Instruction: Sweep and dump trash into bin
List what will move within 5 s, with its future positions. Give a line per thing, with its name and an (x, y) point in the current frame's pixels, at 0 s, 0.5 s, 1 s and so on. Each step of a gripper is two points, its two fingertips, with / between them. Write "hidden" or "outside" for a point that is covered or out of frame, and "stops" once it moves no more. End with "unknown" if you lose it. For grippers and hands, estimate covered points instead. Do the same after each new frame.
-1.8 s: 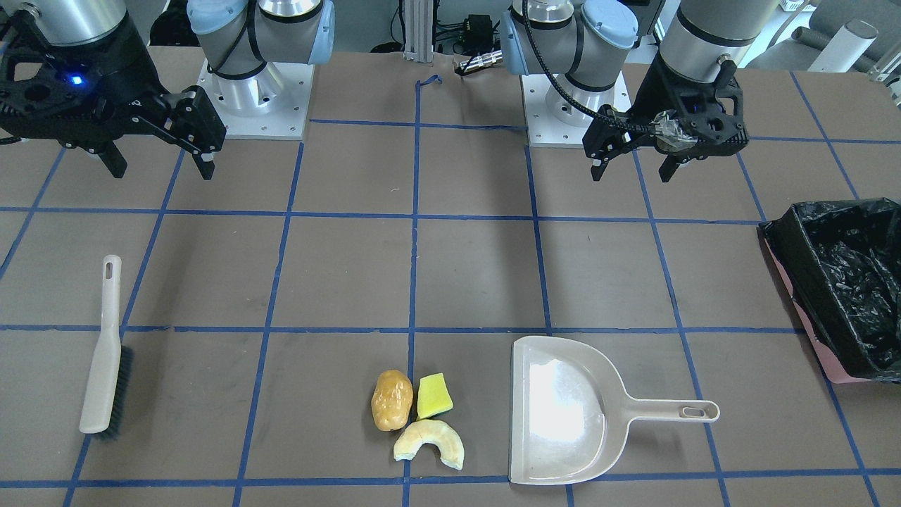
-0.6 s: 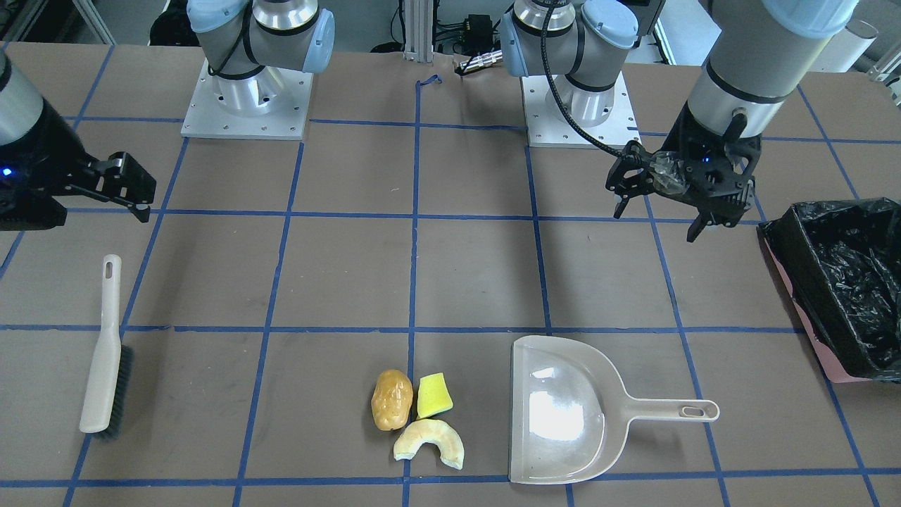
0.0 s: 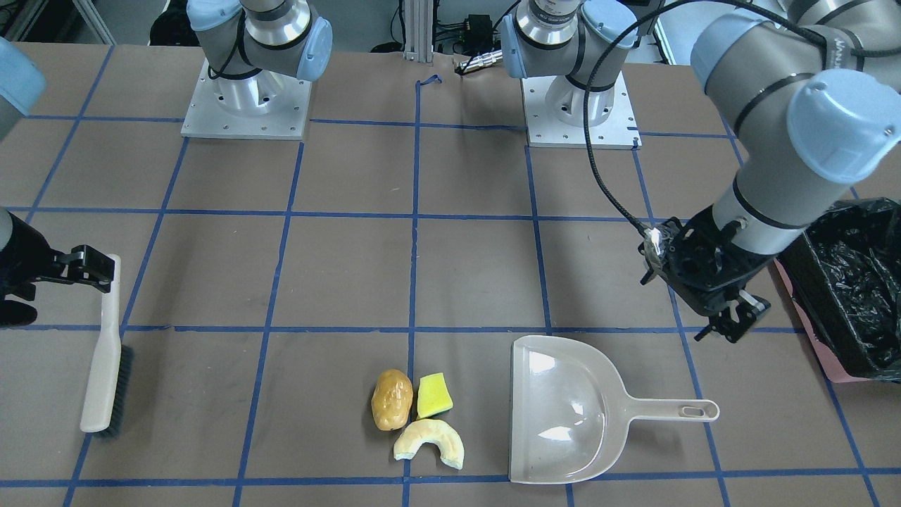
white hand brush: (106, 358) (106, 358) (106, 358) (106, 358) (106, 355) (106, 353) (146, 348) (214, 346) (272, 351) (314, 361) (355, 370)
robot's left gripper: (694, 332)/(644, 283) (725, 407)/(687, 347) (701, 436)/(678, 375) (687, 441)/(668, 381) (682, 444)/(665, 388) (676, 437)/(663, 394) (670, 426)/(664, 404) (668, 426)/(662, 405) (670, 425)/(665, 403) (666, 424)/(661, 403) (663, 425)/(658, 404)
robot's right gripper: (106, 284)/(36, 291) (136, 289)/(76, 300) (139, 280)/(84, 290) (137, 279)/(93, 288) (127, 282)/(108, 286) (124, 278)/(107, 280) (156, 269)/(139, 269) (245, 266)/(228, 265) (313, 270)/(297, 268) (369, 281)/(354, 277) (389, 291)/(374, 288)

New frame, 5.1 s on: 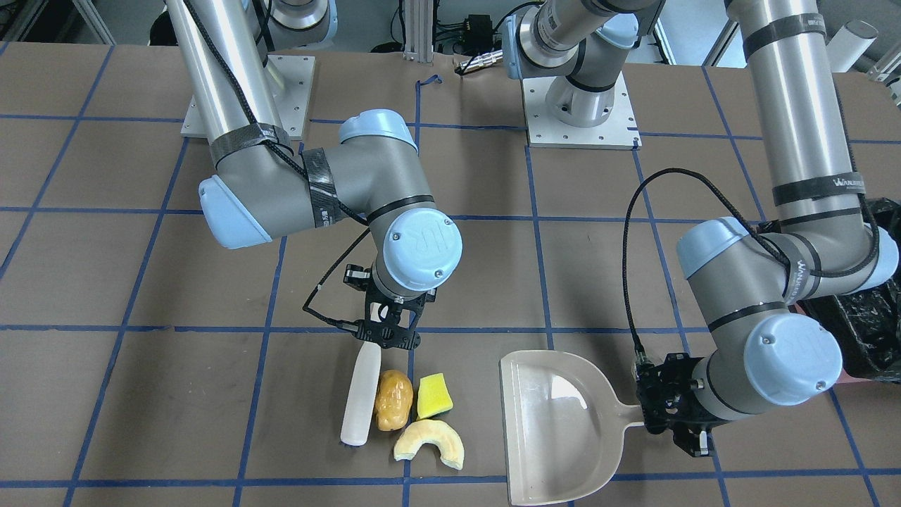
white hand brush: (365, 372) (392, 378) (419, 383) (452, 375) (486, 367) (494, 366) (484, 371) (475, 375) (389, 375) (240, 370) (131, 368)
white dustpan: (581, 424) (581, 424) (581, 424) (581, 424) (581, 424) (580, 424) (578, 425) (575, 425) (605, 411) (662, 384) (733, 346)
brown potato: (394, 400) (421, 400) (449, 400) (485, 400) (521, 400) (538, 400) (541, 400) (545, 400) (577, 385) (634, 357) (705, 319)
yellow sponge piece: (434, 396) (458, 398) (484, 400) (520, 405) (555, 411) (572, 414) (575, 417) (579, 420) (610, 408) (665, 384) (735, 350)
pale curved melon slice: (429, 442) (437, 447) (447, 451) (478, 452) (509, 454) (525, 456) (529, 459) (533, 461) (566, 447) (623, 421) (695, 381)
robot's left gripper: (663, 425)/(658, 404) (661, 425)/(657, 404) (660, 425)/(655, 404) (660, 425)/(655, 404) (660, 425)/(655, 404) (662, 424)/(657, 403) (663, 424)/(658, 403) (657, 425)/(652, 403) (656, 425)/(651, 403) (716, 407)/(709, 385) (829, 364)/(824, 342)
robot's right gripper: (391, 291)/(376, 288) (411, 296)/(397, 292) (446, 309)/(432, 305) (475, 307)/(461, 303) (507, 294)/(493, 292) (525, 291)/(510, 289) (553, 286)/(538, 286) (532, 290)/(516, 289) (416, 293)/(398, 291) (259, 293)/(241, 290) (149, 285)/(131, 284)

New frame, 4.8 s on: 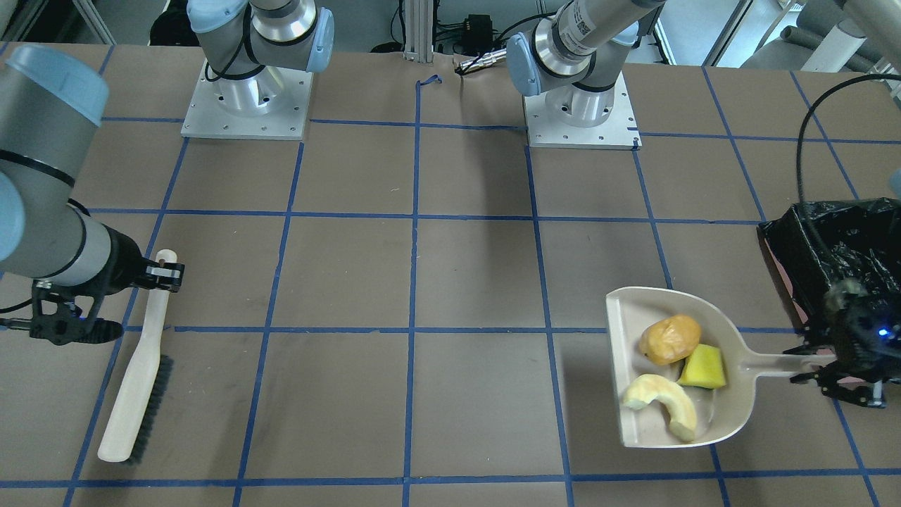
white hand brush: (141, 366) (111, 371) (99, 371) (96, 368) stops
white dustpan: (700, 366) (800, 305) (855, 270) (884, 252) (894, 253) (896, 262) (897, 269) (895, 277) (894, 278) (893, 272) (892, 267)
brown potato: (672, 338) (771, 281) (838, 249) (885, 232) hidden hidden hidden hidden hidden hidden (847, 242)
yellow sponge piece: (703, 368) (799, 314) hidden hidden hidden hidden hidden hidden hidden hidden hidden
pale curved melon slice: (662, 403) (762, 337) (825, 296) (866, 271) (885, 263) (896, 263) (899, 263) (896, 262) (879, 261) (852, 260) (826, 259)
robot's left gripper: (791, 380)/(785, 358) (897, 332)/(891, 310) outside outside outside outside outside outside outside outside outside
robot's right gripper: (177, 285)/(160, 283) (125, 292)/(109, 292) (129, 299)/(112, 299) (124, 295)/(108, 295) (121, 292)/(105, 292) (124, 291)/(92, 292) (116, 291)/(74, 291) (86, 245)/(25, 243) (103, 209)/(25, 201) (230, 191)/(153, 181) (257, 174)/(182, 168)

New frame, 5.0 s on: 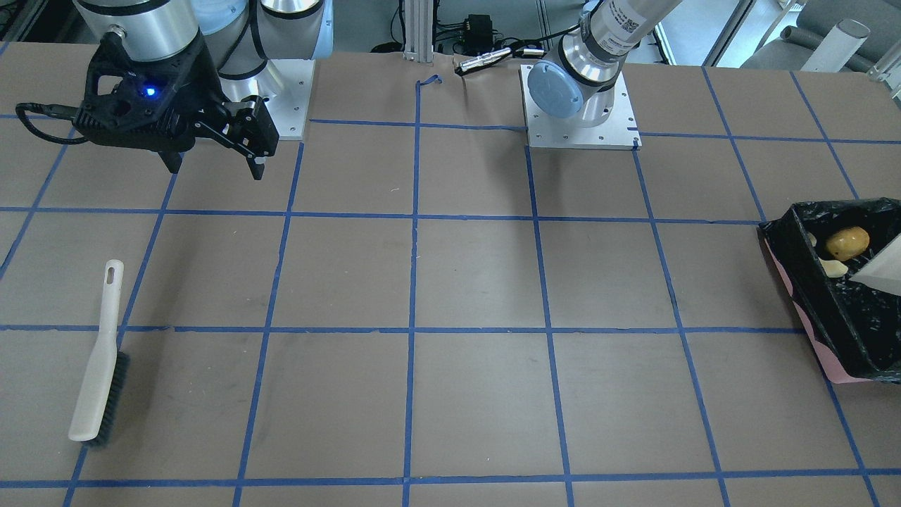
white dustpan: (893, 268) (892, 263) (891, 259) (892, 259) (893, 254) (893, 242) (893, 230) (851, 249) (786, 285) (724, 322) (674, 360)
yellow sponge piece: hidden hidden (896, 245) (888, 237) (880, 238) (873, 250) (867, 263) (864, 268) (864, 268) (864, 268) hidden
robot's left gripper: outside outside outside outside outside outside outside outside outside (832, 349)/(824, 327) (746, 394)/(739, 370)

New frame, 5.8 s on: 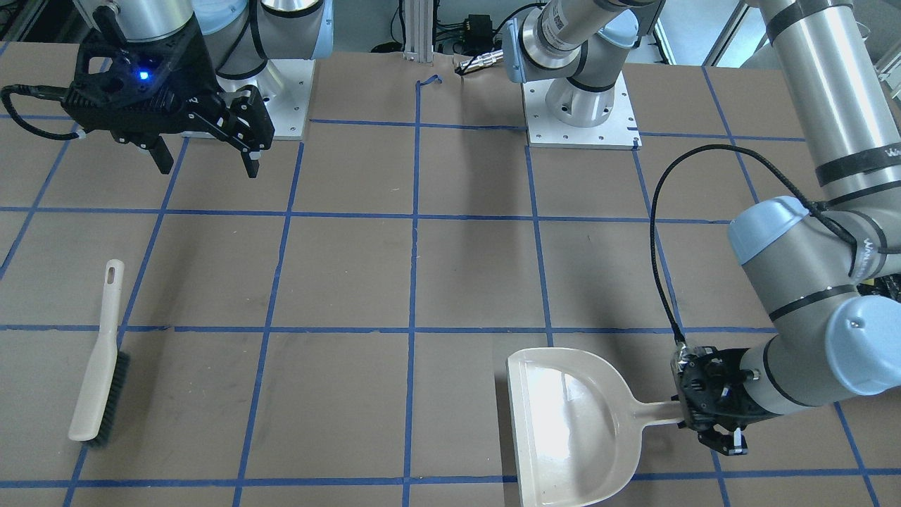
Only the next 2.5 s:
white dustpan: (594, 422) (589, 419) (583, 416) stops
robot's left gripper: (681, 423)/(675, 401) (662, 419)/(657, 398) (656, 415)/(651, 394) (670, 423)/(653, 370) (638, 367)/(606, 313) (647, 261)/(594, 217)

